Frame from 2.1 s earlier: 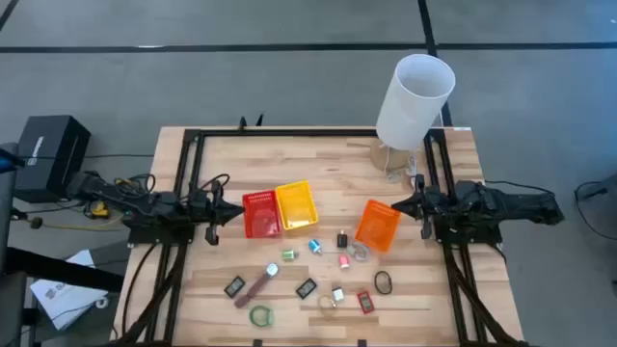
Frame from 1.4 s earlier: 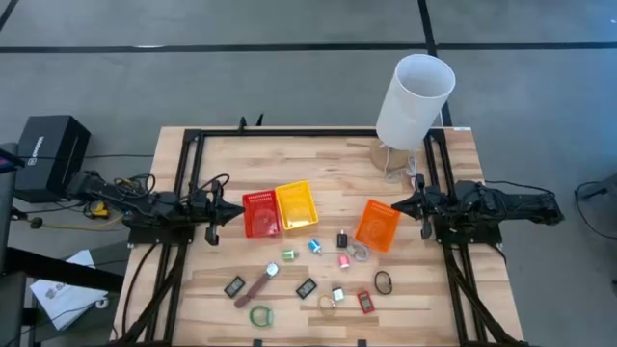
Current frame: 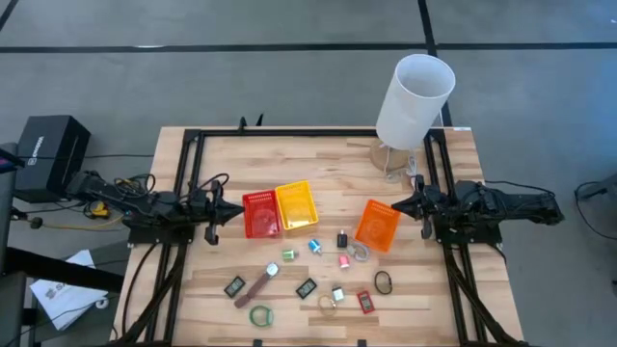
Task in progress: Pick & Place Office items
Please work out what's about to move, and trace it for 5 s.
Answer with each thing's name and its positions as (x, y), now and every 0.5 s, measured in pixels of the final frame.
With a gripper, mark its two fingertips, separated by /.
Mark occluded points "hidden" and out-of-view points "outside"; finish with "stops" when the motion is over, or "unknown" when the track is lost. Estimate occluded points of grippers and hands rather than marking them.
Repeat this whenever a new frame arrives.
brown strap wristwatch: (257, 285) (257, 285) (257, 285) (257, 285) (257, 285) (257, 285) (257, 285) (258, 285) (258, 284) (262, 267) (267, 250)
robot's left gripper: (245, 209)/(245, 209) (243, 209)/(243, 209) (245, 210)/(245, 212) (273, 238)/(271, 247) (261, 260)/(262, 267) (252, 274)/(254, 282) (255, 277)/(258, 287) (259, 284)/(261, 291) (261, 286)/(261, 287) (273, 267)/(273, 268) (279, 252)/(279, 252)
robot's right gripper: (391, 206)/(391, 206) (392, 204)/(392, 204) (395, 188)/(395, 188) (391, 203)/(391, 203) (376, 204)/(376, 204) (350, 203)/(350, 203) (335, 194)/(335, 194) stops

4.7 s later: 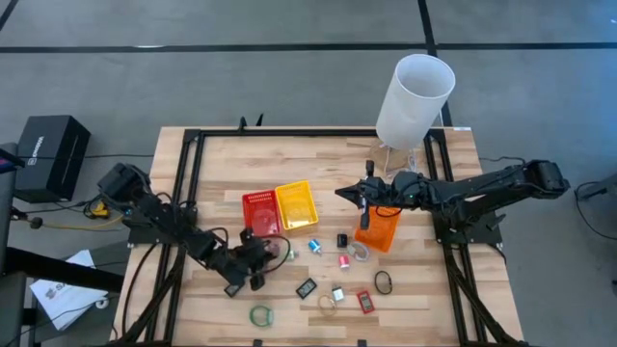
brown strap wristwatch: (265, 260) (268, 244) (271, 227) (269, 214) stops
robot's left gripper: (277, 257)/(277, 257) (278, 242)/(278, 243) (278, 220)/(278, 221) (274, 207)/(274, 208) (273, 203)/(273, 204) (267, 201)/(270, 207) (267, 199)/(272, 208) (276, 217)/(279, 226) (293, 239)/(294, 251) (293, 245)/(294, 257) (290, 247)/(291, 259)

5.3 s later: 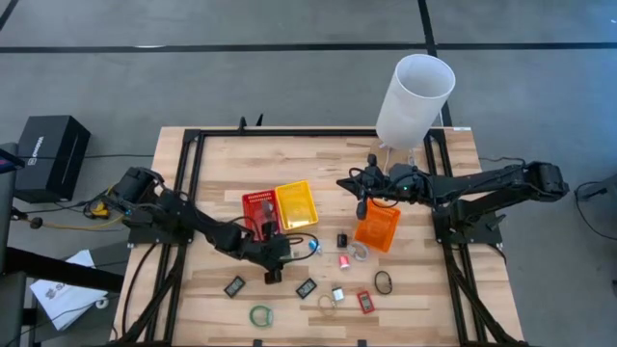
green charger plug: (289, 255) (289, 255) (296, 252) (303, 233) (300, 218) (296, 206) (294, 199) (293, 199) (296, 195) stops
robot's left gripper: (290, 249)/(291, 261) (289, 251)/(290, 261) (296, 249)/(296, 258) (304, 229)/(304, 238) (300, 206)/(302, 215) (285, 196)/(288, 203) (293, 197)/(296, 204) (292, 196)/(296, 206) (294, 195)/(298, 204) stops
robot's right gripper: (336, 182)/(336, 182) (336, 182)/(336, 182) (336, 182)/(336, 182) (336, 182)/(336, 182) (337, 183)/(337, 183) (336, 182)/(336, 182) (336, 180)/(336, 180) (336, 181)/(336, 181) (336, 185)/(336, 185) (335, 195)/(335, 193) (335, 219)/(335, 213)

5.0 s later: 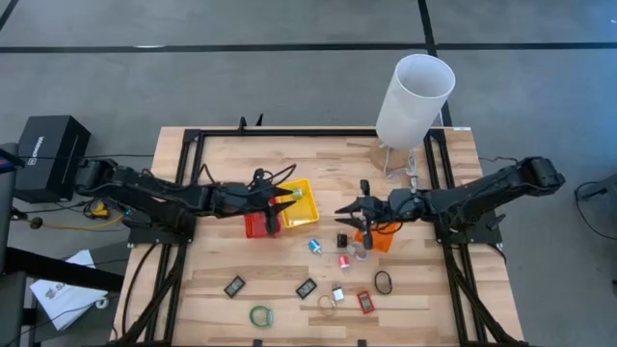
silver wristwatch: (358, 252) hidden hidden hidden hidden hidden hidden hidden hidden hidden (338, 233)
robot's left gripper: (293, 192)/(296, 200) (293, 184)/(296, 192) (293, 184)/(296, 191) (293, 184)/(296, 191) (293, 184)/(296, 191) (293, 184)/(296, 191) (293, 184)/(296, 191) (293, 184)/(296, 191) (293, 184)/(296, 191) (298, 203)/(299, 212) (300, 211)/(299, 221)
robot's right gripper: (335, 219)/(335, 213) (327, 237)/(327, 232) (348, 261)/(349, 255) (359, 263)/(360, 258) (357, 262)/(358, 257) (358, 261)/(359, 256) (359, 261)/(360, 256) (359, 265)/(359, 261) (353, 270)/(353, 269) (344, 269)/(344, 267) (333, 240)/(333, 239)

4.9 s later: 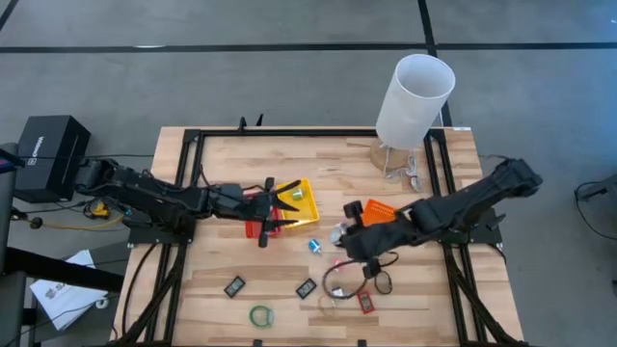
silver wristwatch: (339, 234) (332, 229) (323, 221) (310, 222) (306, 220) (290, 214) (271, 208) stops
robot's left gripper: (299, 211)/(299, 220) (309, 215)/(308, 225) (316, 207)/(316, 222) (316, 209)/(316, 220) (316, 214)/(316, 215) (305, 202)/(305, 202) (275, 198)/(275, 199) (269, 201)/(269, 202) (267, 199)/(270, 205) (269, 193)/(272, 198) (270, 193)/(273, 198)
robot's right gripper: (336, 243)/(335, 242) (328, 241)/(328, 240) (320, 231)/(320, 230) (303, 232)/(303, 231) (304, 226)/(304, 222) (315, 227)/(314, 215) (317, 232)/(317, 218) (317, 232)/(317, 219) (317, 230)/(317, 217) (317, 247)/(313, 233) (328, 283)/(324, 269)

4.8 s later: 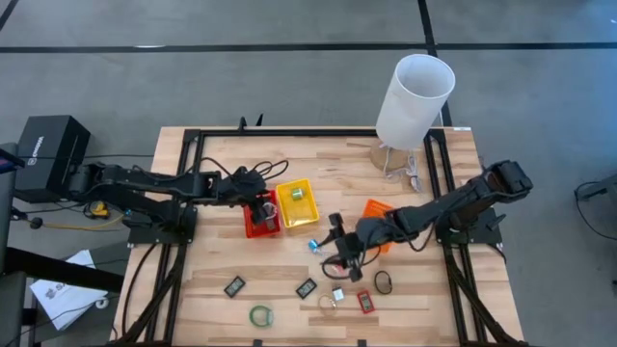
robot's right gripper: (320, 265)/(315, 251) (350, 294)/(354, 283) (368, 307)/(376, 300) (364, 314)/(373, 307) (361, 318)/(371, 309) (361, 312)/(373, 303) (359, 310)/(372, 301) (361, 313)/(373, 304) (363, 309)/(370, 302) (370, 251)/(375, 241) (380, 231)/(384, 222)

